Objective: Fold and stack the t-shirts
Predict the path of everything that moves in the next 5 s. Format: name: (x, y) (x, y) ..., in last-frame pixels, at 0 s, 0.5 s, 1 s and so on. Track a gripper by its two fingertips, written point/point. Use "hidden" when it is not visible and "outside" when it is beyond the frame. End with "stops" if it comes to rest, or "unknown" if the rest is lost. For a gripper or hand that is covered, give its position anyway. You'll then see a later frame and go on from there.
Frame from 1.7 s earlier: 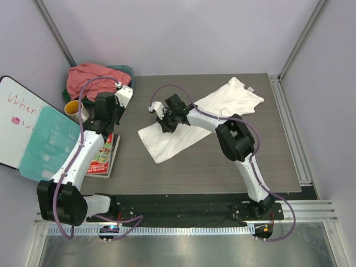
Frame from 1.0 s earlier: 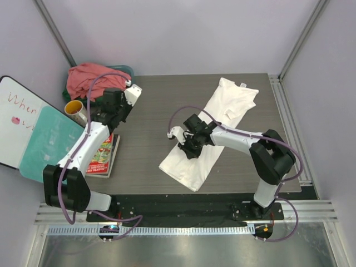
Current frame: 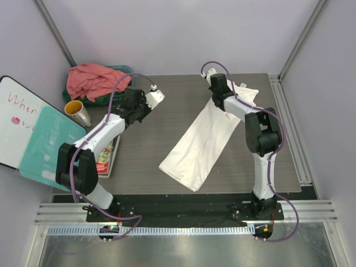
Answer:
white t-shirt: (207, 135) (207, 135) (203, 136) (197, 138) (192, 140) (192, 140) (192, 140) (192, 139) (193, 133) (194, 130) (194, 130)
robot's left gripper: (144, 111)/(144, 111) (146, 106)/(146, 106) (145, 105)/(145, 105) (138, 105)/(138, 105) (136, 106)/(136, 106) (135, 106)/(135, 106) (136, 105)/(136, 105) (137, 105)/(137, 105) (139, 106)/(139, 106) (140, 102)/(150, 116) (160, 119)/(159, 138)
robot's right gripper: (228, 91)/(228, 91) (230, 92)/(230, 92) (220, 94)/(220, 94) (199, 94)/(199, 94) (186, 97)/(186, 97) (190, 88)/(190, 88) (202, 103)/(202, 103) (201, 102)/(201, 102) (202, 96)/(202, 96) (204, 97)/(211, 90) (203, 129)/(204, 114)

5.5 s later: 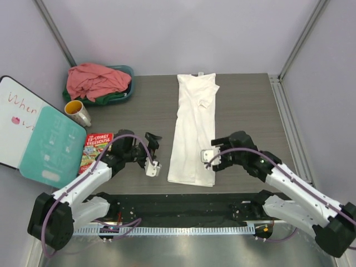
white t-shirt: (194, 130) (194, 130) (194, 130) (194, 130) (194, 130) (194, 130) (195, 130) (195, 132) (195, 136) (195, 137) (195, 140)
robot's left gripper: (161, 139)/(156, 157) (167, 161)/(158, 176) (171, 167)/(161, 182) (173, 162)/(163, 176) (176, 166)/(167, 178) (176, 170)/(170, 178) (172, 176)/(172, 176) (171, 165)/(171, 165) (165, 171)/(165, 171) (172, 167)/(171, 169) (175, 160)/(174, 162)
robot's right gripper: (217, 156)/(216, 140) (223, 182)/(215, 169) (219, 189)/(211, 177) (212, 179)/(206, 168) (212, 179)/(206, 168) (211, 179)/(205, 169) (207, 175)/(207, 175) (212, 174)/(212, 174) (215, 178)/(215, 178) (211, 175)/(211, 175) (210, 166)/(210, 166)

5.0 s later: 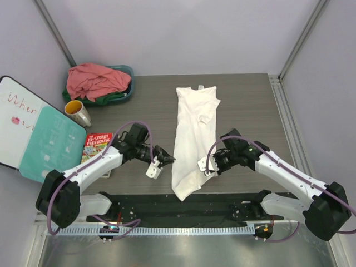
white t-shirt: (195, 140) (195, 140) (195, 140) (195, 140) (195, 140) (195, 138) (195, 135) (196, 130) (196, 127) (196, 125) (196, 124)
robot's left gripper: (175, 161)/(174, 162) (171, 171)/(165, 178) (171, 181)/(165, 187) (173, 189)/(166, 195) (181, 189)/(175, 193) (183, 180)/(181, 181) (180, 173)/(180, 173) (183, 152)/(182, 153) (181, 148)/(181, 149) (180, 136)/(180, 138) (180, 134)/(180, 135)
robot's right gripper: (210, 166)/(210, 166) (209, 166)/(209, 166) (207, 164)/(207, 164) (206, 162)/(206, 162) (207, 164)/(207, 164) (206, 163)/(206, 162) (208, 161)/(208, 161) (211, 153)/(211, 153) (211, 143)/(211, 143) (211, 135)/(211, 135) (210, 131)/(210, 131)

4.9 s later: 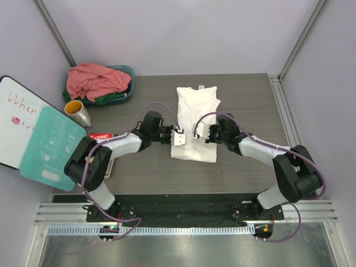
robot's left gripper: (179, 134)/(179, 136) (181, 126)/(181, 128) (178, 115)/(180, 130) (173, 111)/(178, 127) (167, 111)/(175, 127) (163, 107)/(173, 122) (157, 105)/(168, 120) (150, 104)/(162, 117) stops
robot's right gripper: (211, 132)/(211, 132) (210, 125)/(210, 125) (209, 125)/(213, 114) (216, 117)/(221, 106) (212, 119)/(217, 109) (207, 129)/(209, 123) (196, 129)/(196, 129) (188, 133)/(188, 133) (189, 134)/(189, 134) (190, 135)/(190, 135) (191, 126)/(191, 126)

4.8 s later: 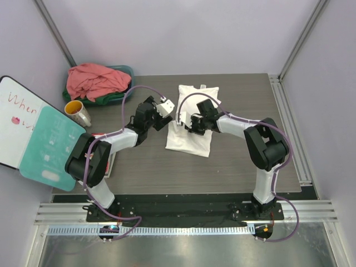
robot's left gripper: (149, 105)/(162, 118) (150, 105)/(162, 118) (150, 105)/(163, 118) (174, 116)/(177, 133) (177, 117)/(177, 134) (176, 103)/(181, 119) (168, 97)/(177, 111) (165, 95)/(175, 109) (163, 98)/(173, 113) (163, 99)/(173, 114) (166, 103)/(172, 120)
robot's right gripper: (191, 131)/(191, 131) (192, 122)/(192, 122) (199, 108)/(199, 108) (207, 104)/(207, 104) (211, 114)/(211, 114) (212, 115)/(212, 115) (212, 116)/(212, 116) (206, 119)/(206, 119) (203, 117)/(203, 117) (207, 109)/(207, 109) (201, 115)/(201, 115)

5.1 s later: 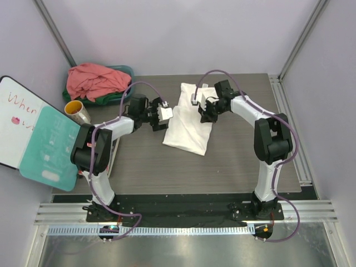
white t-shirt: (192, 119) (193, 119) (199, 116) (201, 115) (201, 115) (201, 115) (201, 115) (201, 114) (201, 118) (197, 130) (194, 136)
robot's left gripper: (165, 107)/(168, 124) (165, 111)/(165, 129) (165, 114)/(165, 133) (181, 119)/(176, 138) (196, 139)/(186, 155) (195, 138)/(185, 153) (190, 135)/(184, 147) (187, 142)/(187, 142) (183, 140)/(183, 140) (174, 145)/(174, 145) (174, 146)/(174, 146)
robot's right gripper: (201, 122)/(201, 122) (205, 132)/(205, 132) (217, 125)/(217, 124) (224, 138)/(223, 125) (223, 152)/(221, 141) (221, 148)/(219, 137) (221, 148)/(219, 138) (219, 139)/(219, 139) (221, 144)/(221, 144) (220, 143)/(220, 142) (216, 138)/(216, 137)

